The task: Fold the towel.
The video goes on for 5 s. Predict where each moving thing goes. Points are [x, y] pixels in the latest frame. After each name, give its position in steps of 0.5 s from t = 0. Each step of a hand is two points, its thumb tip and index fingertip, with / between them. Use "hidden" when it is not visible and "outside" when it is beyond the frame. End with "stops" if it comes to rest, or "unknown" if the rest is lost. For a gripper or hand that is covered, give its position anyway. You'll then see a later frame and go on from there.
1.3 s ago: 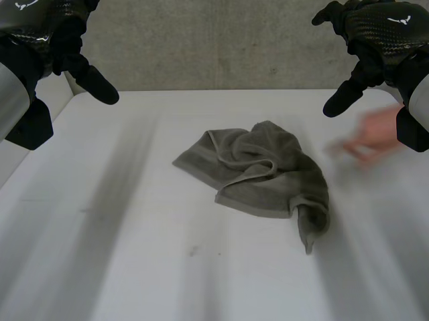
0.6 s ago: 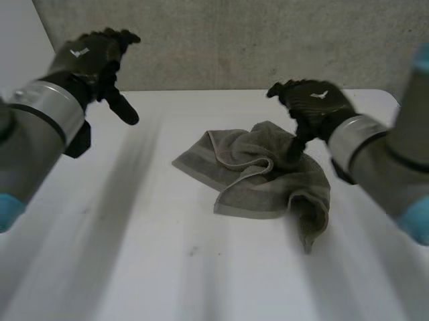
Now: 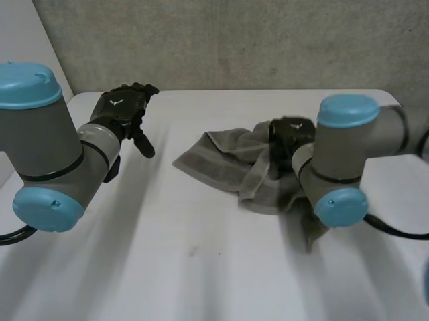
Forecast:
gray towel: [259, 175] [242, 176] [225, 177] [213, 181] [221, 197] [223, 206] [203, 139] [202, 130] [211, 176] [210, 181] [210, 182]
left robot hand: [151, 154]/[158, 91] [139, 140]/[144, 95] [126, 126]/[130, 100] [116, 126]/[119, 114] [119, 180]/[123, 168] [120, 215]/[124, 203] [100, 120]/[103, 106] [113, 127]/[117, 113] [132, 212]/[138, 198] [126, 219]/[131, 205] [114, 222]/[122, 191]
right robot hand: [274, 174]/[272, 160] [289, 170]/[283, 157] [304, 166]/[295, 154] [316, 172]/[303, 155] [312, 217]/[301, 176] [296, 231]/[288, 187] [295, 113]/[288, 93] [300, 104]/[290, 90] [306, 200]/[294, 174] [313, 219]/[303, 194] [327, 201]/[319, 186]

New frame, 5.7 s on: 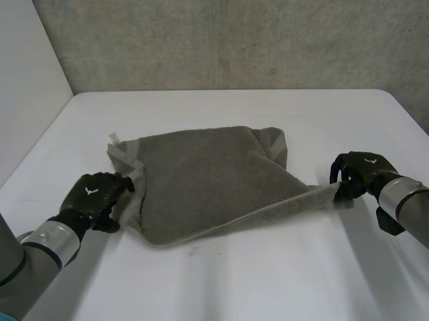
gray towel: [210, 183] [214, 187] [218, 191] [217, 159] [206, 103] [209, 177] [209, 179] [212, 183] [217, 189] [212, 186] [210, 183]
left robot hand: [117, 227]/[132, 189] [108, 202]/[122, 173] [99, 176]/[112, 158] [80, 116]/[90, 109] [72, 82]/[77, 77] [109, 209]/[112, 193] [91, 212]/[96, 197] [71, 212]/[77, 201] [63, 211]/[71, 197] [98, 167]/[105, 151] [93, 179]/[109, 133]
right robot hand: [339, 195]/[332, 183] [343, 173]/[334, 162] [347, 150]/[336, 141] [358, 99]/[346, 93] [362, 81]/[352, 78] [336, 202]/[327, 196] [342, 203]/[334, 198] [362, 194]/[353, 188] [385, 169]/[375, 162] [332, 145]/[324, 128] [322, 139]/[307, 92]

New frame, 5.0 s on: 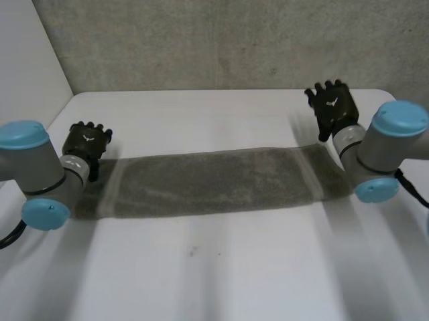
gray towel: [210, 183] [210, 183] [209, 182] [268, 189] [247, 191] [230, 192] [224, 194] [213, 196] stops
left robot hand: [93, 179]/[109, 133] [84, 186]/[92, 122] [95, 194]/[101, 131] [96, 197]/[102, 134] [102, 201]/[109, 137] [127, 197]/[139, 131] [152, 188]/[168, 119] [135, 183]/[146, 112] [122, 175]/[128, 104] [146, 180]/[154, 111] [198, 210]/[208, 153]
right robot hand: [322, 139]/[307, 92] [343, 185]/[325, 147] [344, 193]/[334, 179] [415, 174]/[412, 161] [265, 199]/[255, 184] [242, 217]/[219, 178] [279, 207]/[263, 183] [213, 188]/[202, 173] [208, 198]/[195, 171] [243, 185]/[226, 131] [253, 203]/[237, 150]

